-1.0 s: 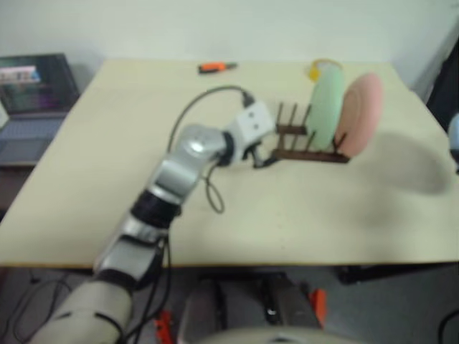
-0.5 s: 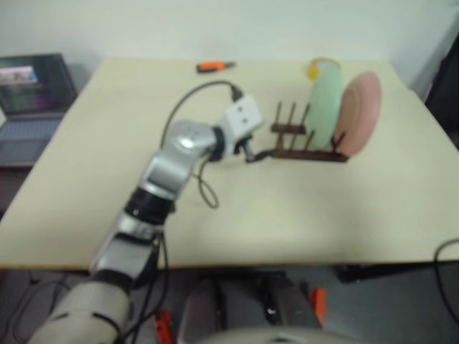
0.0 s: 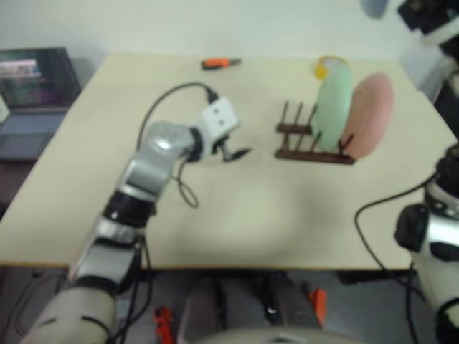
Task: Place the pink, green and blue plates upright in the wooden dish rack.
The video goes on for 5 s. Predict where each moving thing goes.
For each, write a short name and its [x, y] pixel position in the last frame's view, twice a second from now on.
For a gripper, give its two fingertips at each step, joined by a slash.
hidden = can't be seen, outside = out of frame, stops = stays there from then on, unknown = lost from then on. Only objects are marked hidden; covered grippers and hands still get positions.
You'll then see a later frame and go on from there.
blue plate: [374, 3] [341, 29] [309, 54] [300, 72] [301, 83] [299, 91] [298, 99] [298, 109] stops
left gripper: [252, 149]/[235, 119] [251, 145]/[232, 114] [249, 142]/[229, 110] [249, 142]/[229, 109] [250, 144]/[230, 112] [252, 147]/[232, 115] [252, 149]/[233, 116] [253, 149]/[234, 116] [254, 149]/[235, 117] [256, 149]/[238, 116] [259, 149]/[241, 115]
right gripper: outside outside [298, 49]/[303, 49] [300, 56]/[306, 56] [301, 67]/[306, 67] [298, 75]/[303, 75] [295, 81]/[301, 81] [290, 89]/[296, 88] [290, 89]/[300, 88] [293, 88]/[310, 86] [300, 89]/[317, 86]

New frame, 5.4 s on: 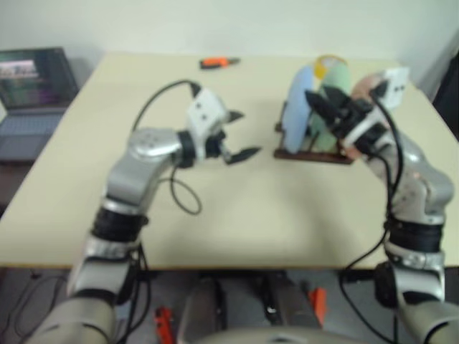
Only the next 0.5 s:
left gripper: [261, 148]/[245, 115] [237, 137]/[219, 103]
right gripper: [305, 90]/[323, 86] [391, 94]/[404, 89]

